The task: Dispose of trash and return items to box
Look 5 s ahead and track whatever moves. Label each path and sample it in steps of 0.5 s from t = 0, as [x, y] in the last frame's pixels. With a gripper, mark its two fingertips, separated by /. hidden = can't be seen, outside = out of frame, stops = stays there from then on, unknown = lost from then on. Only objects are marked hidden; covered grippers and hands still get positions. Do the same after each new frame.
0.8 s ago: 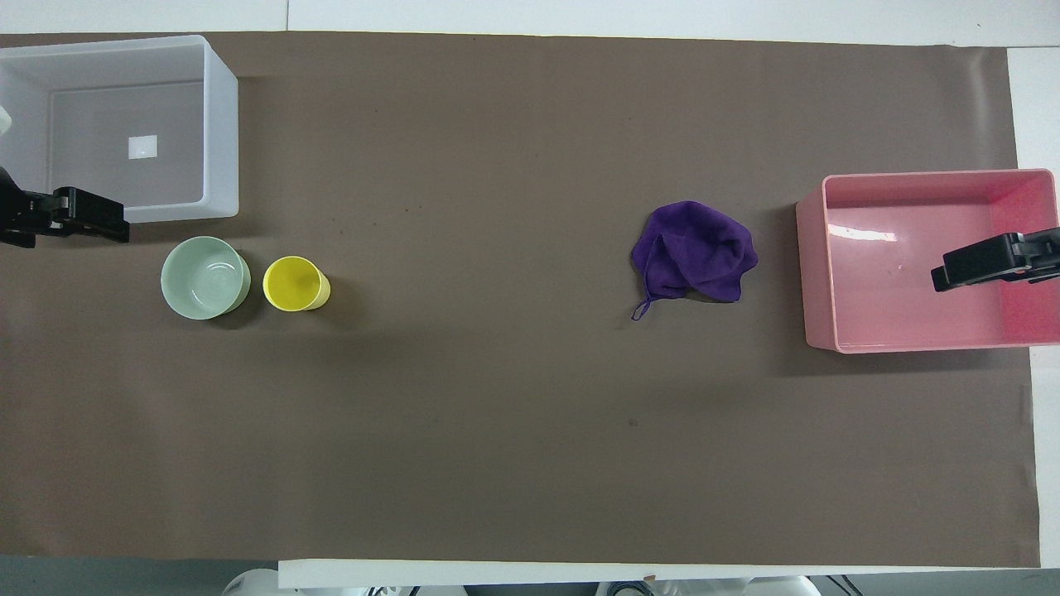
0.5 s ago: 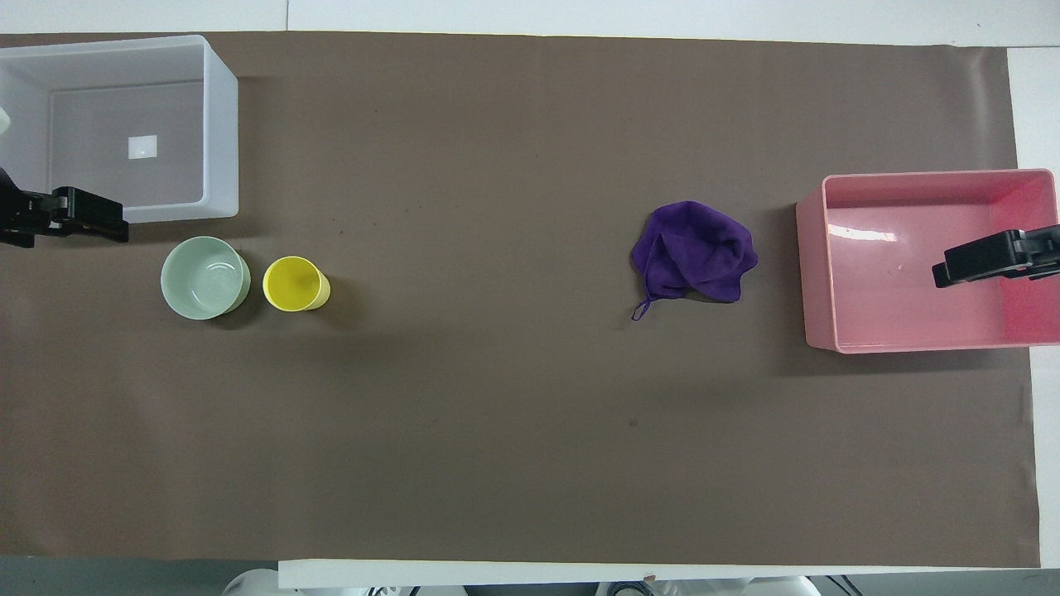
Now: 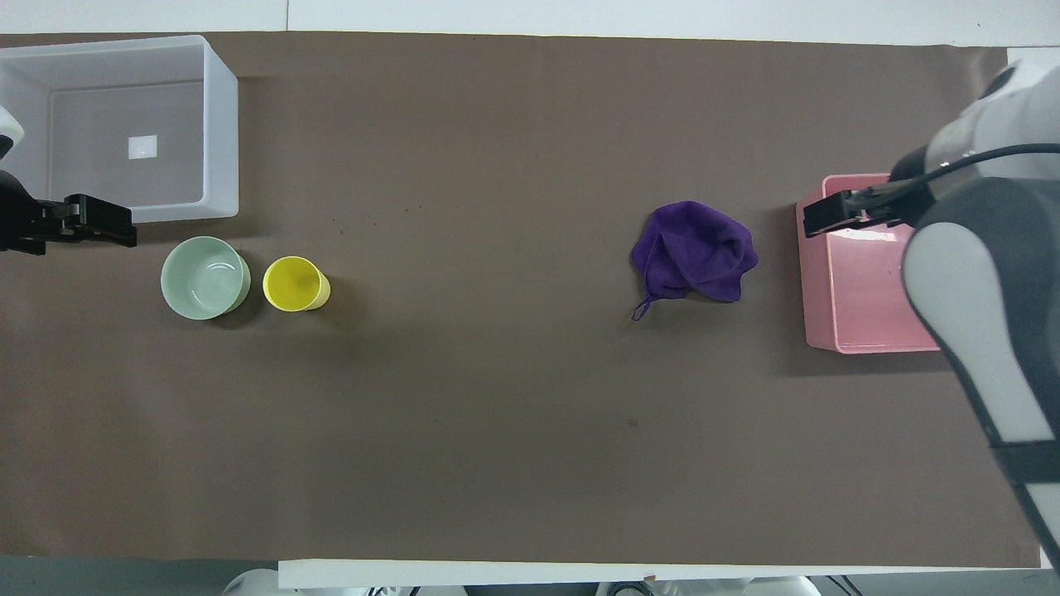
pale green bowl: [205, 276] [205, 276] [205, 276] [202, 281] [148, 234] [140, 172] [162, 139] stops
purple cloth: [694, 253] [694, 253] [695, 253] [701, 248] [765, 226] [871, 232] [906, 266] [881, 273] stops
robot's left gripper: [127, 236]/[43, 245] [189, 297]/[125, 310] [202, 291]/[155, 302] [180, 293]/[176, 294] [91, 259]/[89, 259] [86, 161]/[85, 162] [130, 151]/[123, 154] [122, 135]/[61, 156] [284, 269]/[220, 285] [280, 294]/[235, 306] [256, 285]/[254, 286]
robot's right gripper: [878, 217]/[805, 227] [750, 223]/[691, 233] [725, 250]/[682, 257] [708, 254]/[701, 255] [766, 219]/[758, 220] [954, 230]/[945, 231] [925, 268]/[918, 268] [931, 268]/[893, 271] [920, 230]/[851, 235] [951, 228]/[872, 234] [1027, 282]/[933, 290]

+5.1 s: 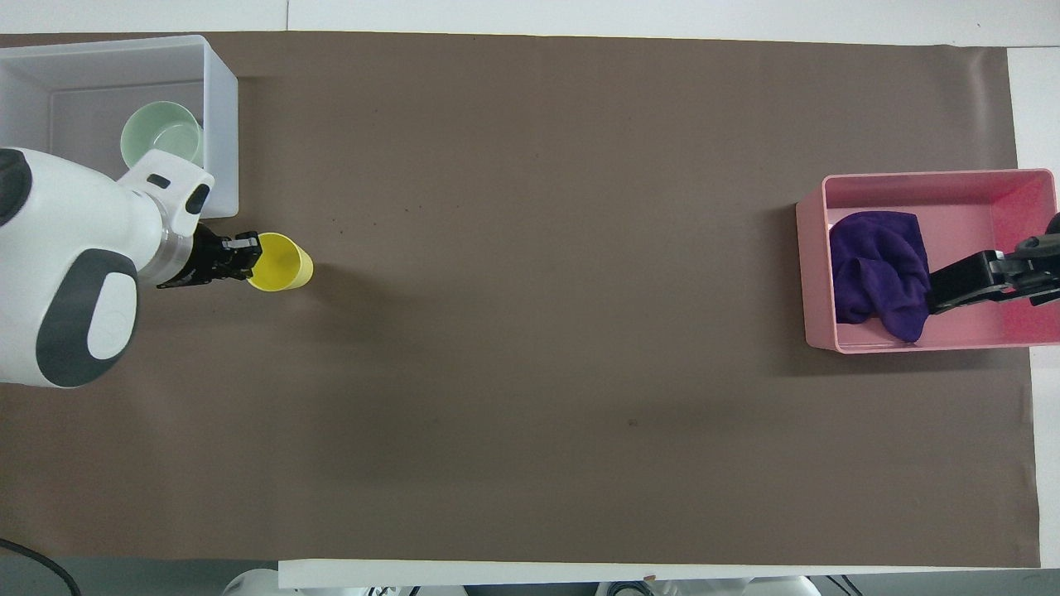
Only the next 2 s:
yellow cup: [278, 262] [135, 155] [147, 153] [143, 151] [141, 146]
robot's left gripper: [246, 271]/[244, 272] [85, 163]/[84, 164] [122, 166]/[119, 169] [142, 141]/[106, 171] [81, 186]/[5, 219]
robot's right gripper: [1029, 293]/[934, 301] [1022, 301]/[929, 308] [1004, 284]/[917, 288] [992, 272]/[907, 276] [990, 277]/[906, 281]

